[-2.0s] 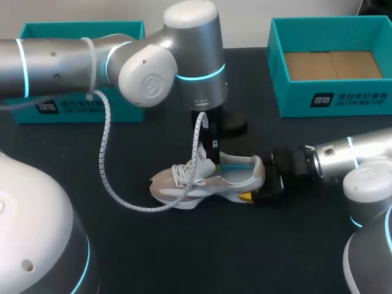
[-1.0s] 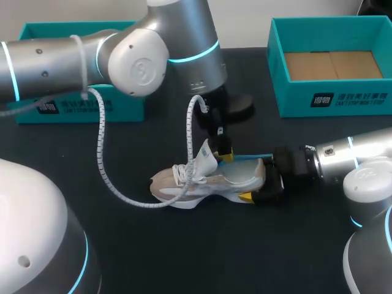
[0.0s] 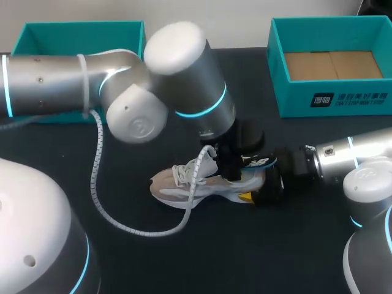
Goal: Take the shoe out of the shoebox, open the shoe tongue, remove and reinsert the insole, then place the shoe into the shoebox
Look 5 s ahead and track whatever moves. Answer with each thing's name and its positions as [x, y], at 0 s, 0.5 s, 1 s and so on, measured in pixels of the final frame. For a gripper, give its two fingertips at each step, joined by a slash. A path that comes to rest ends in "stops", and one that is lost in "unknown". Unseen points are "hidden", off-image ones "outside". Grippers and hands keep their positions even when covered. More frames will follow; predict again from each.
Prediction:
blue and black insole: [226, 171] [226, 171] [226, 170] [231, 160] [243, 137] [244, 116] [239, 102] [244, 100] [247, 98] [249, 96] [251, 95]
robot's left gripper: [239, 166]/[238, 182] [240, 164]/[242, 178] [243, 172]/[244, 173] [249, 160]/[249, 161] [259, 136]/[260, 137] [260, 97]/[260, 98] [255, 96]/[255, 97] [260, 94]/[260, 95] [270, 96]/[271, 96] [270, 96]/[270, 97] [264, 66]/[265, 65]

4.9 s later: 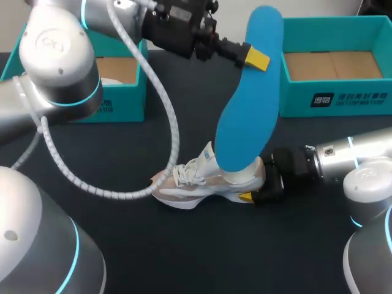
blue and black insole: [252, 95] [250, 93] [246, 98] [240, 112] [236, 121] [238, 122] [242, 130] [236, 137] [235, 140] [234, 139] [233, 133]
robot's left gripper: [266, 69]/[266, 68] [264, 67]/[264, 66] [256, 63]/[256, 62] [255, 80]/[255, 80] [246, 85]/[246, 84] [248, 86]/[248, 85] [255, 95]/[255, 95] [246, 104]/[246, 103] [244, 106]/[244, 105] [244, 106]/[244, 105] [242, 103]/[242, 102]

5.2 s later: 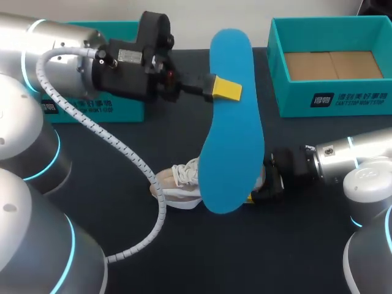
robot's right gripper: [239, 199]/[238, 175] [239, 200]/[238, 174] [244, 197]/[243, 170] [248, 193]/[247, 167] [249, 192]/[249, 165] [255, 179]/[251, 152] [253, 177]/[251, 150] [249, 183]/[247, 154] [246, 180]/[245, 152] stops

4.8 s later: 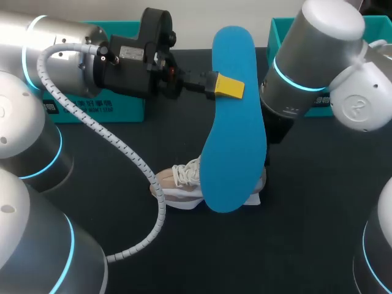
white and beige sneaker: [208, 182] [208, 182] [208, 182] [208, 182] [208, 181] [207, 178] [203, 168] [206, 170] [212, 171] [211, 168] [217, 168]
robot's right gripper: [245, 180]/[244, 152] [245, 180]/[244, 152] [240, 174]/[238, 146] [230, 181]/[227, 156] [226, 177]/[226, 170] [224, 178]/[224, 177] [223, 170]/[223, 169] [226, 173]/[227, 173] [227, 183]/[228, 183] [225, 180]/[226, 180] [230, 179]/[231, 180]

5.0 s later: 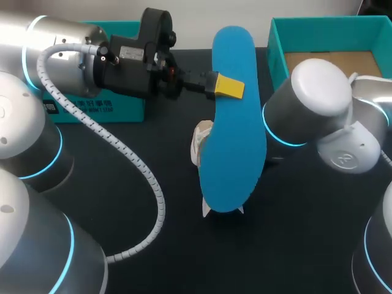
white and beige sneaker: [217, 168] [221, 178] [221, 179] [222, 181] stops
blue and black insole: [233, 125] [233, 125] [233, 125] [233, 125] [233, 125] [233, 125] [233, 125] [233, 125] [224, 111] [198, 100] [193, 93]
robot's left gripper: [243, 95]/[243, 94] [243, 95]/[243, 94] [243, 95]/[243, 94] [243, 95]/[243, 94] [243, 95]/[243, 94] [243, 95]/[243, 94] [243, 95]/[243, 94] [243, 95]/[243, 94] [234, 95]/[234, 95] [201, 98]/[201, 100] [198, 93]/[198, 95]
robot's right gripper: [230, 179]/[231, 180] [235, 190]/[236, 190] [233, 196]/[239, 197] [217, 186]/[244, 191] [226, 178]/[251, 186] [228, 158]/[247, 174] [244, 140]/[253, 161] [246, 133]/[252, 155] stops

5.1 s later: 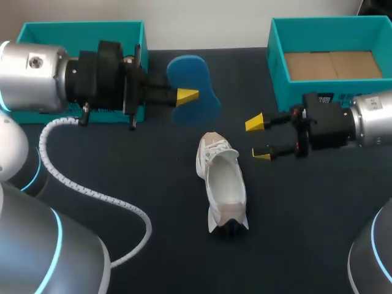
blue and black insole: [193, 91] [187, 103] [183, 104] [184, 110] [188, 123] [204, 136] [219, 136] [221, 134] [221, 132] [223, 136] [223, 142]
robot's left gripper: [198, 94]/[198, 96] [190, 107]/[190, 109] [185, 112]/[185, 113] [188, 116]/[188, 118] [191, 136]/[191, 137] [208, 150]/[208, 151] [225, 148]/[225, 149] [226, 150]/[226, 151] [225, 149]/[225, 150] [208, 138]/[204, 155] [201, 125]/[187, 150]
robot's right gripper: [245, 132]/[252, 155] [245, 132]/[252, 155] [246, 132]/[252, 155] [246, 132]/[252, 155] [244, 128]/[248, 152] [226, 120]/[229, 145] [217, 127]/[219, 141] [218, 126]/[219, 135] [218, 130]/[218, 132] [222, 132]/[222, 133] [220, 139]/[220, 141]

